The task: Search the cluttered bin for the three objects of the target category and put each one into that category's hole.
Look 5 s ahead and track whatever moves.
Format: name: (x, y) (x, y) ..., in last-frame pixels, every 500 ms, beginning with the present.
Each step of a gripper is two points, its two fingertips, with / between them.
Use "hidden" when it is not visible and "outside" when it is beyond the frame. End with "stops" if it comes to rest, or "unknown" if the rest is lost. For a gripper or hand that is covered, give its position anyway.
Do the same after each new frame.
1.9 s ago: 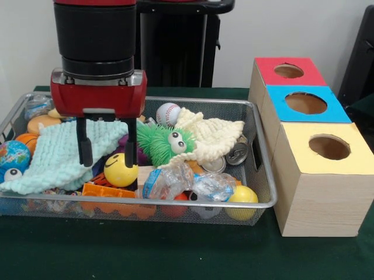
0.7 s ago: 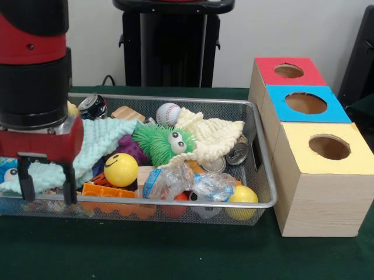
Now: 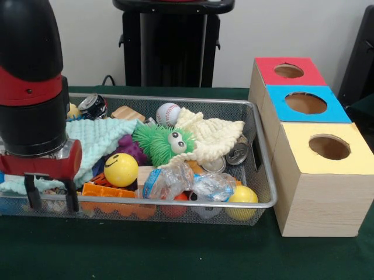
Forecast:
gripper: (63, 212)/(35, 210) (66, 196)/(38, 195) (55, 184)/(27, 183) (50, 180)/(20, 178) (54, 179)/(25, 177) (75, 175)/(48, 175) (85, 179)/(60, 179) (91, 187)/(65, 187) (105, 194)/(81, 195) stops

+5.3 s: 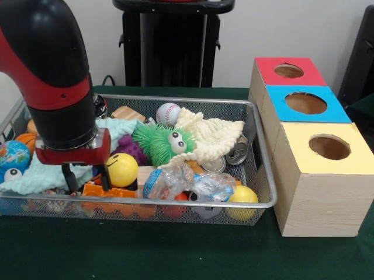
gripper: (99, 191)/(74, 191) (74, 189)/(49, 189) (41, 200)/(15, 198) (30, 209)/(5, 206) (27, 204)/(1, 201) (18, 178)/outside (23, 162)/outside (57, 171)/(30, 170) (100, 188)/(73, 189) (114, 196)/(88, 197) (115, 198)/(90, 200)

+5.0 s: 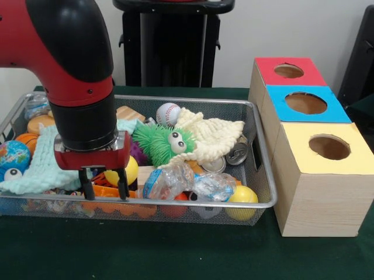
orange toy brick: (118, 201) (118, 201) (118, 201) (118, 201) (118, 201) (118, 201) (119, 202) (116, 202) (112, 202) (108, 202) (106, 202)
gripper: (115, 198)/(90, 200) (113, 197)/(88, 198) (108, 173)/(83, 175) (98, 160)/(71, 160) (89, 175)/(63, 176) (92, 186)/(67, 186) (96, 189)/(73, 189) (91, 195)/(67, 195) (73, 196)/(50, 195) (69, 196)/(46, 196) (68, 198)/(45, 197)

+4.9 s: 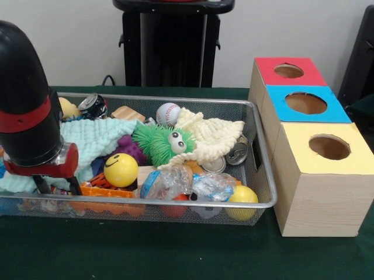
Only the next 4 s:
orange toy brick: (108, 202) (93, 195) (81, 190) (75, 187) (75, 187) (76, 189) (81, 196) stops
crushed plastic bottle with blue label: (165, 184) (156, 183) (146, 184) (138, 186) (137, 186) (137, 186) (146, 185) stops
gripper: (69, 198)/(46, 197) (58, 194)/(35, 192) (37, 174)/(15, 173) (20, 166)/outside (22, 167)/outside (31, 174)/(8, 173) (42, 196)/(18, 194) (41, 195)/(17, 193) (38, 194)/(14, 193)

